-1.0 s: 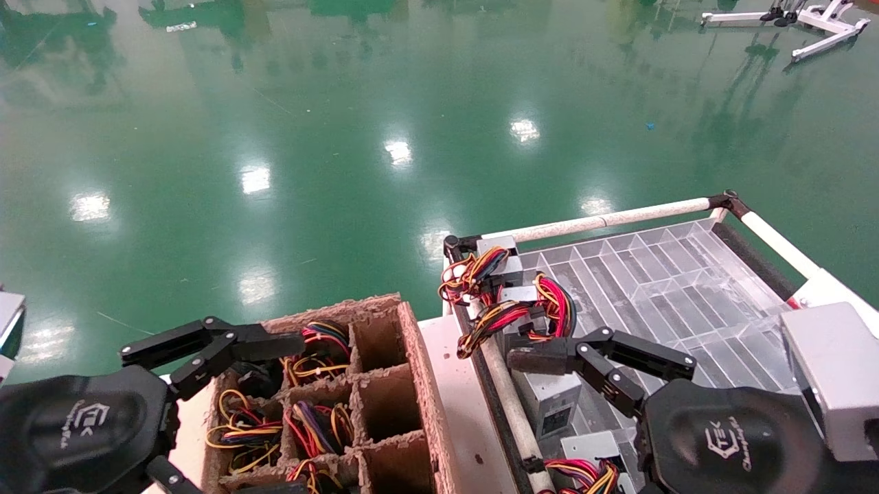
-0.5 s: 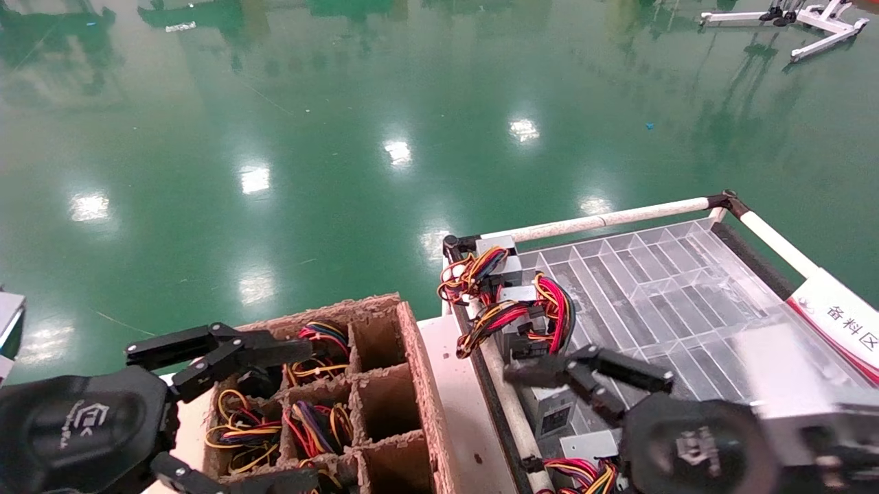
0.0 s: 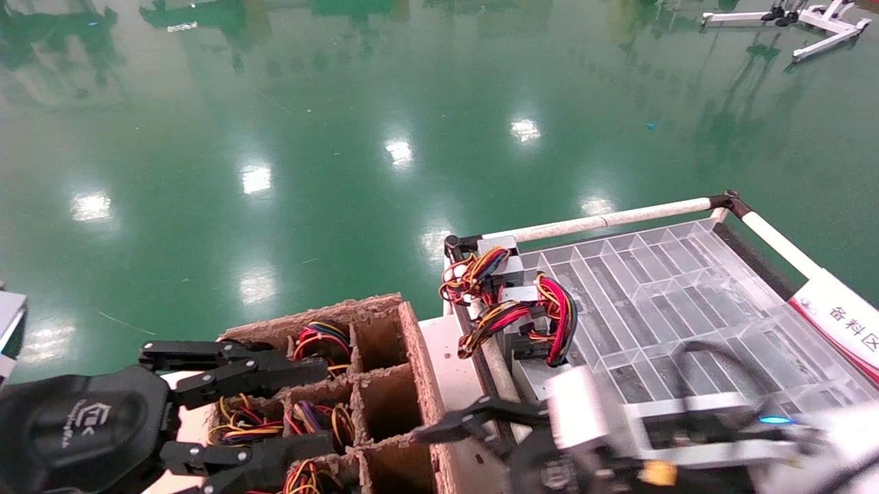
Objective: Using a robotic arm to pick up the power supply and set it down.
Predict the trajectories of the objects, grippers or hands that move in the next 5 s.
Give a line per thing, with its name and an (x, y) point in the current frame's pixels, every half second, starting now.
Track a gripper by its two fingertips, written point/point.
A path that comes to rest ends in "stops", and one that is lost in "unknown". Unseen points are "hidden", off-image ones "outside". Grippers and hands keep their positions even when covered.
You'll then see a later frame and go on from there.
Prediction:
gray power supply with colored cables: hidden hidden hidden hidden hidden hidden (380, 457) (442, 327) (548, 167) (617, 181) (584, 200)
robot's left gripper: (321, 444)/(321, 358) (330, 411)/(329, 383) (331, 400)/(330, 393) (331, 401)/(330, 392) (329, 416)/(329, 379) (318, 450)/(319, 354) (304, 476)/(308, 340) (299, 484)/(304, 336) stops
robot's right gripper: outside/(424, 461) outside outside outside outside outside (421, 369)/(421, 362) (475, 212)/(475, 206) (575, 65)/(577, 60) (623, 91)/(625, 86) (594, 144)/(595, 141)

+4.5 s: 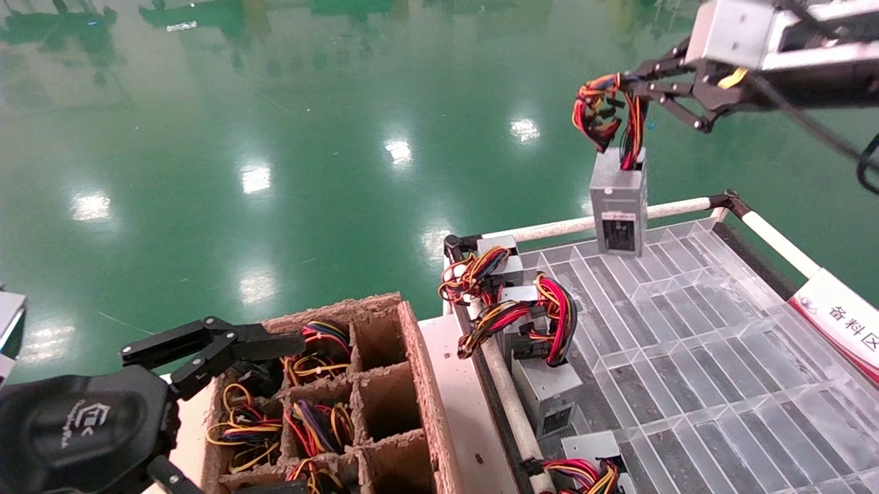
gray power supply with colored cables: (617, 181) (584, 200) (552, 219) (540, 236) (552, 245) (549, 251) (542, 258) stops
robot's right gripper: (623, 91)/(625, 86) (594, 144)/(595, 141) (554, 160)/(555, 157) (553, 178)/(554, 175) (569, 182)/(570, 179) (561, 193)/(562, 190) (554, 198)/(557, 193) (555, 189)/(564, 169) (531, 205)/(554, 165) (512, 231)/(543, 182) (506, 281)/(534, 220)

